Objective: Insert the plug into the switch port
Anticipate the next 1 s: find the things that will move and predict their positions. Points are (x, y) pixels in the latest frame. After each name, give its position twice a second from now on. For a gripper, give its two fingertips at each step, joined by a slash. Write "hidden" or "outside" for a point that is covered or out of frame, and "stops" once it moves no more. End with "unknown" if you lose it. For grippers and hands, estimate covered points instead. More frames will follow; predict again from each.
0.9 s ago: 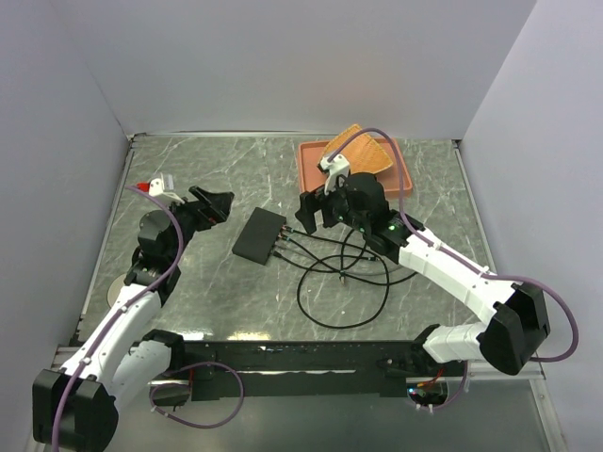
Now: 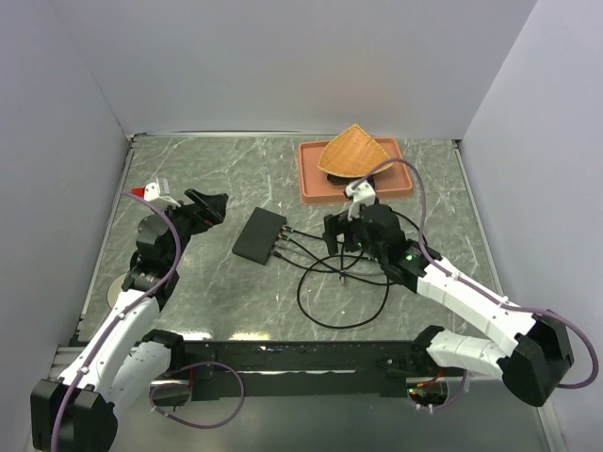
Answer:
robot's left gripper: (200, 203)/(224, 194) (179, 210)/(204, 195) (164, 219)/(189, 200)
robot's right gripper: (324, 234)/(353, 223) (358, 251)/(389, 248) (366, 231)/(400, 229)

